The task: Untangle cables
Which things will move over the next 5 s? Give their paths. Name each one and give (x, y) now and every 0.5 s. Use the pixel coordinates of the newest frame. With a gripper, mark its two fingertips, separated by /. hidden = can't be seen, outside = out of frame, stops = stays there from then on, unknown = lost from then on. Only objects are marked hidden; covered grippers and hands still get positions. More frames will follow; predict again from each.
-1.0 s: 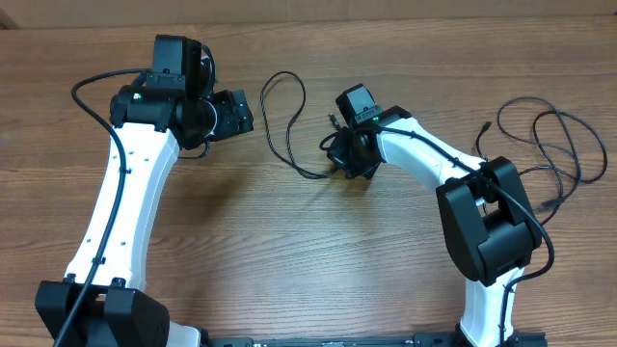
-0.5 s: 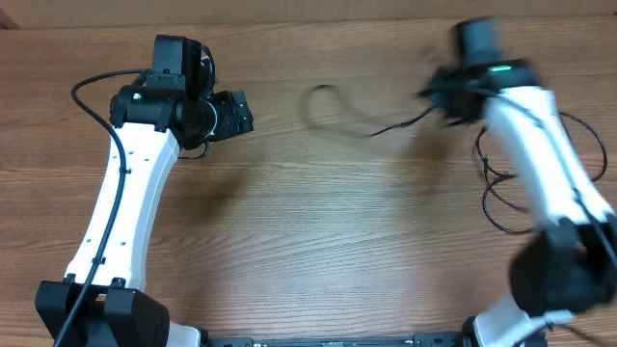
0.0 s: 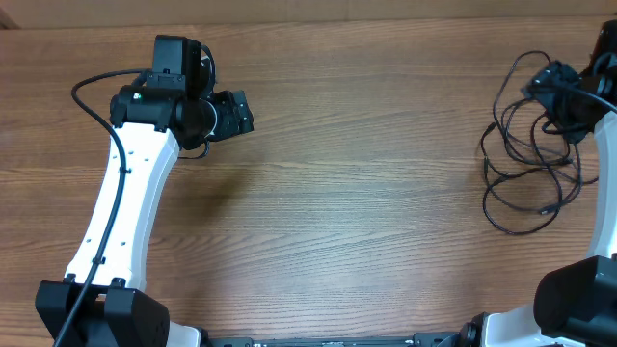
robot's left gripper: (215, 131)/(252, 118) (205, 119)/(250, 113) (175, 192)/(228, 183) (171, 193)/(224, 180) (154, 213)/(210, 201) (156, 228)/(211, 216) stops
robot's right gripper: (527, 89)/(556, 118) (416, 101)/(461, 103) (429, 141)/(480, 147) (434, 144)/(485, 149) (453, 165)/(510, 167) (449, 167)/(504, 169) (450, 171)/(505, 174) (461, 179)/(520, 174) (457, 181)/(516, 173) (442, 191)/(496, 184) (434, 197)/(485, 190)

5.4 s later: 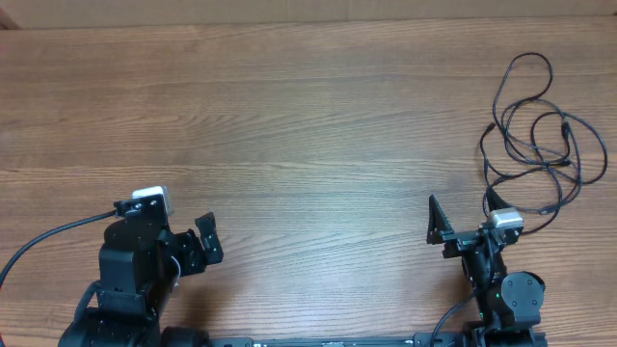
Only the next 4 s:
robot's left gripper: (157, 228)/(212, 217) (157, 228)/(212, 217) (157, 228)/(212, 217) (146, 202)/(203, 194) (154, 192)/(208, 192) (164, 195)/(219, 200) (170, 201)/(222, 206) stops

